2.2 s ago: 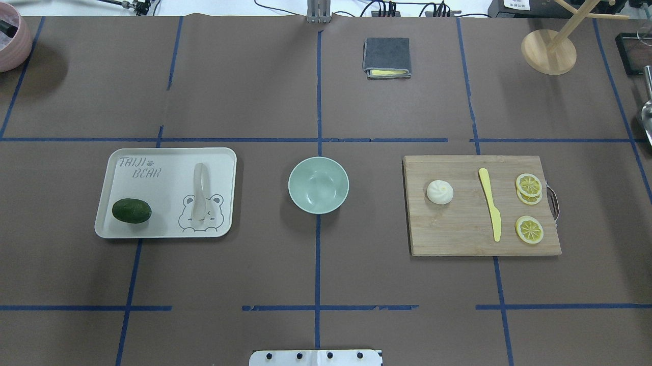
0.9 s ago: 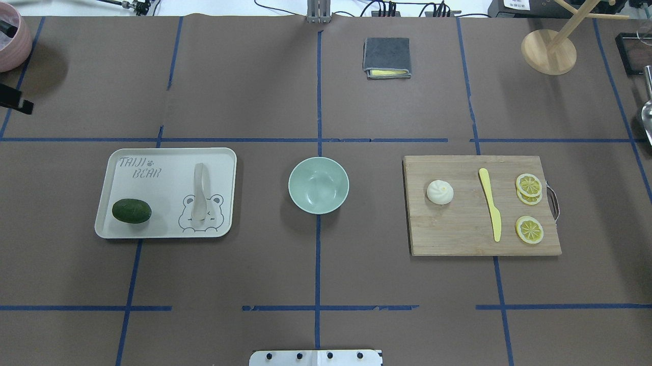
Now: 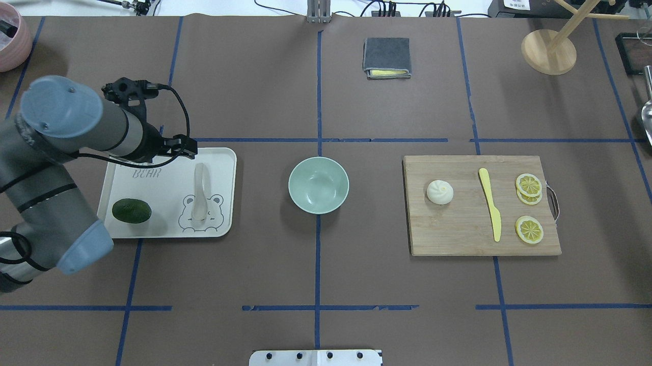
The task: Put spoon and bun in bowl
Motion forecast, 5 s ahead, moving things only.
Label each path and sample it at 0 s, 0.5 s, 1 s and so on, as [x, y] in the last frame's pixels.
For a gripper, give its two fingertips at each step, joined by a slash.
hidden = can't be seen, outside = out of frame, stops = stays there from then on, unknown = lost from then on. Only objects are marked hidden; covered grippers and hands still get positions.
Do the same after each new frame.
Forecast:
white soup spoon: [200, 194] [200, 194] [200, 194] [200, 194] [200, 194] [199, 196] [199, 197] [208, 179] [251, 161] [286, 161] [307, 173]
robot's left gripper: [152, 157]/[191, 154] [180, 174]/[216, 171] [184, 177]/[216, 175] [187, 178]/[212, 176] [192, 180]/[210, 179] [195, 184]/[207, 183] [197, 186]/[204, 186] [206, 165]/[213, 164] [247, 144]/[254, 142] [280, 143]/[287, 140] [300, 159]/[306, 157]
robot's right gripper: outside outside outside outside outside outside outside [650, 119]/outside [541, 143]/[579, 151] [479, 159]/[516, 165] [452, 171]/[490, 176]

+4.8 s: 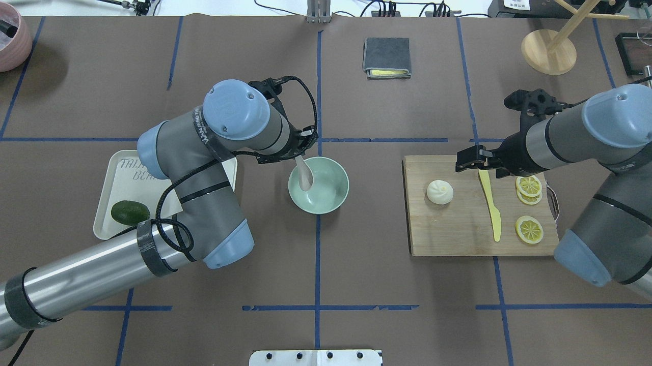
white soup spoon: [303, 167] [313, 179] stops
white round bun: [439, 192] [439, 192] [439, 192] [439, 192] [438, 193] [423, 186] [381, 179] [334, 173] [327, 183] [331, 192] [331, 190]
robot's left gripper: [294, 152]/[301, 150] [304, 161]/[312, 158] [287, 156]/[323, 141] [263, 142]/[302, 127] [213, 117]/[256, 107] [148, 81]/[193, 79] [52, 48]/[100, 61] outside/[21, 62] outside outside outside
robot's right gripper: [460, 167]/[497, 172] [445, 173]/[482, 177] [431, 183]/[469, 186] [427, 186]/[462, 188] [434, 187]/[448, 188] [426, 183]/[432, 184] [377, 167]/[381, 168] [333, 165]/[337, 165] [312, 162]/[318, 162] [296, 160]/[331, 162] [333, 139]/[377, 141]

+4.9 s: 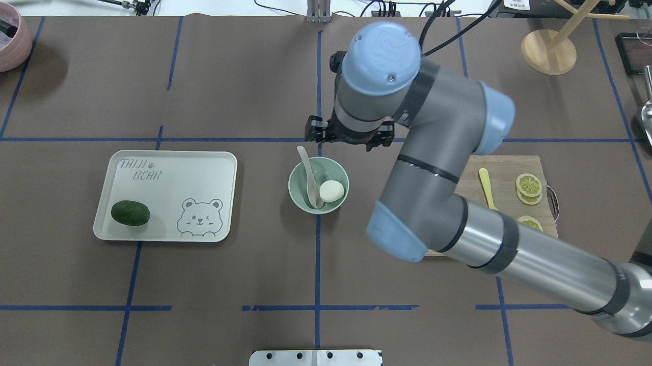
robot's right gripper: [322, 144]/[366, 147] [441, 99]/[486, 97] [586, 87]/[629, 80] outside outside outside outside outside stops

